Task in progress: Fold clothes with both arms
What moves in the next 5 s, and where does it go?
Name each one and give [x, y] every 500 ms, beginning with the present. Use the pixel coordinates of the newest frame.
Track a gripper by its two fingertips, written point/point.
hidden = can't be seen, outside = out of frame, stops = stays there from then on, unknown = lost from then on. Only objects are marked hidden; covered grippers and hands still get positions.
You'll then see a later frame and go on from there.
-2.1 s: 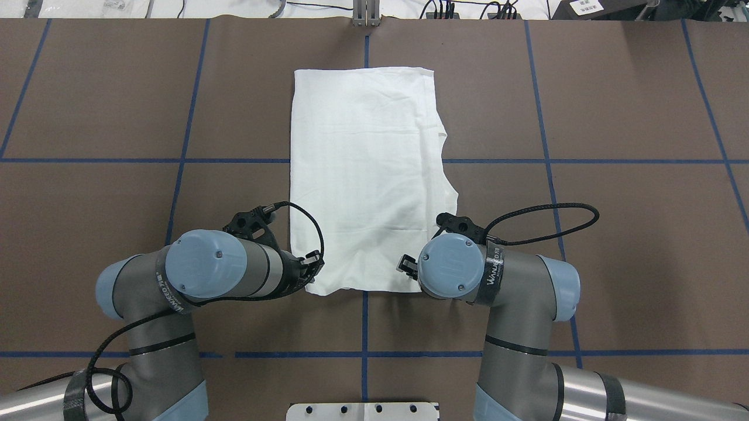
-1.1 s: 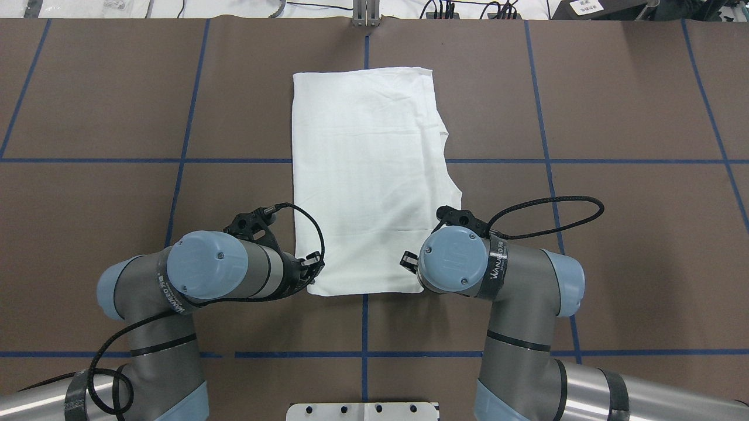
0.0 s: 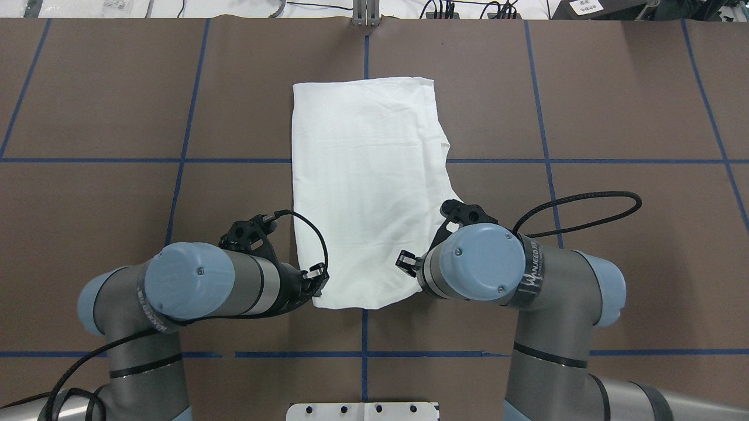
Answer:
white garment: [371, 193] [367, 252] [361, 250] [364, 219] [364, 212] [363, 204] [364, 198] [362, 194] stops
robot's left gripper: [317, 289]/[318, 289] [303, 349]/[304, 349] [289, 332]/[290, 332] [292, 250]/[293, 249] [291, 187]/[292, 187] [291, 169]/[292, 168] [291, 169]/[292, 169] [284, 152]/[294, 145] [243, 130]/[277, 106] [195, 110]/[236, 93] [75, 72]/[122, 70]
robot's right gripper: [422, 277]/[425, 278] [429, 328]/[432, 330] [423, 299]/[427, 301] [419, 222]/[422, 224] [426, 175]/[430, 177] [399, 147]/[402, 149] [397, 128]/[400, 130] [391, 124]/[405, 133] [378, 113]/[416, 136] [416, 99]/[458, 114] [576, 63]/[624, 62]

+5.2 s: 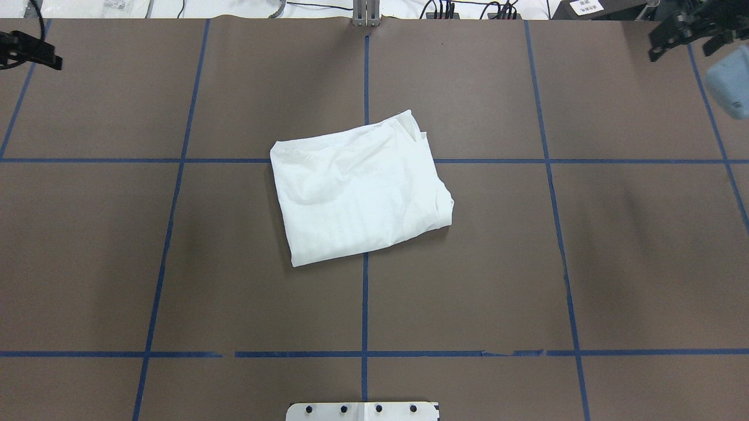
robot's left gripper: [3, 58]/[53, 64] outside outside outside outside outside stops
robot's right gripper: [660, 58]/[710, 52] outside outside outside outside outside outside outside stops

